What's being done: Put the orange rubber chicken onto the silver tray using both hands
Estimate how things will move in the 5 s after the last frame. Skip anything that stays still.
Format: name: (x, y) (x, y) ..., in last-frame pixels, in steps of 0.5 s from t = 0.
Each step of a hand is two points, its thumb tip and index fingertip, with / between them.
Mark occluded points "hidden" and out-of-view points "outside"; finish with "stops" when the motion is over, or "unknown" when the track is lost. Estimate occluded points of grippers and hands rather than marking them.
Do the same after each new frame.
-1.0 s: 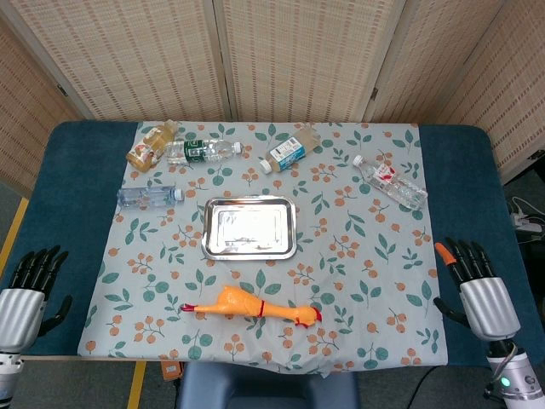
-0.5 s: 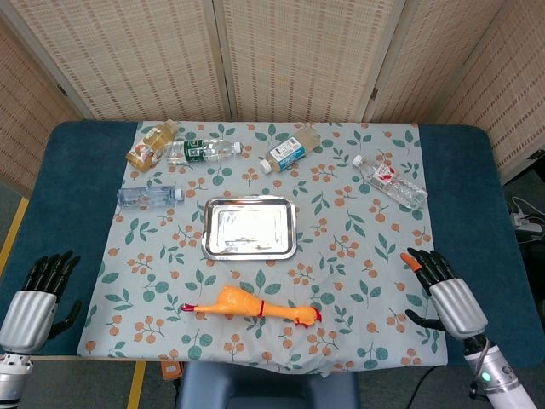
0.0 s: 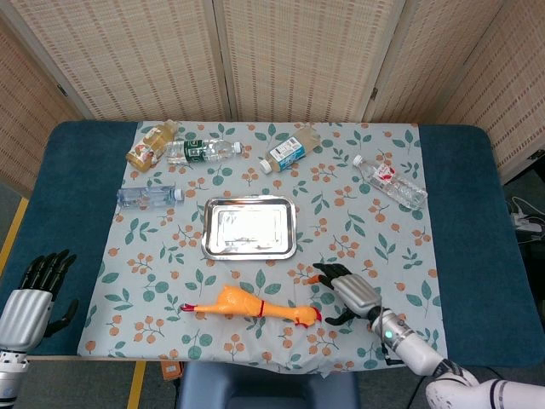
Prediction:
orange rubber chicken: (250, 307) (250, 307) (250, 307) (248, 310) (244, 302) (243, 276) (233, 261) (223, 257) (221, 258) (223, 258) (227, 265)
left robot hand: (76, 300)/(76, 255) (72, 300)/(71, 254) (72, 303)/(71, 257) (71, 304)/(72, 258) (87, 304)/(90, 260) (154, 308)/(162, 263) (195, 287)/(202, 241) (206, 270)/(211, 230) (205, 270)/(211, 242) (207, 270)/(214, 240) (216, 278)/(227, 240)
right robot hand: (326, 320)/(308, 281) (293, 323)/(278, 291) (279, 323)/(270, 301) (280, 316)/(277, 302) (273, 306)/(270, 291) (273, 283)/(273, 268) (264, 270)/(265, 255) (253, 267)/(256, 253) (252, 266)/(255, 251) (254, 266)/(258, 252) (256, 268)/(259, 255)

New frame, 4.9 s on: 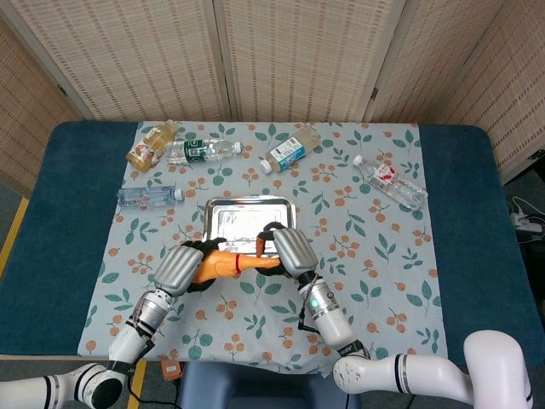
orange rubber chicken: (227, 265) (227, 265) (227, 262) (229, 268) (237, 266) (241, 257) (245, 244) (259, 221) (256, 214) (239, 225) (245, 229)
left robot hand: (215, 278)/(226, 240) (220, 281)/(231, 238) (217, 272)/(227, 247) (224, 280)/(232, 256) (238, 279)/(243, 231) (238, 273)/(242, 219) (231, 266)/(236, 214) (216, 257)/(219, 204) (208, 258)/(212, 205) (206, 256)/(210, 205) (208, 260)/(213, 210)
right robot hand: (256, 268)/(259, 255) (255, 268)/(258, 255) (255, 267)/(259, 255) (256, 268)/(261, 256) (261, 265)/(273, 255) (262, 260)/(279, 253) (264, 253)/(284, 251) (279, 238)/(296, 238) (275, 230)/(288, 230) (257, 240)/(269, 237) (263, 247)/(266, 237)

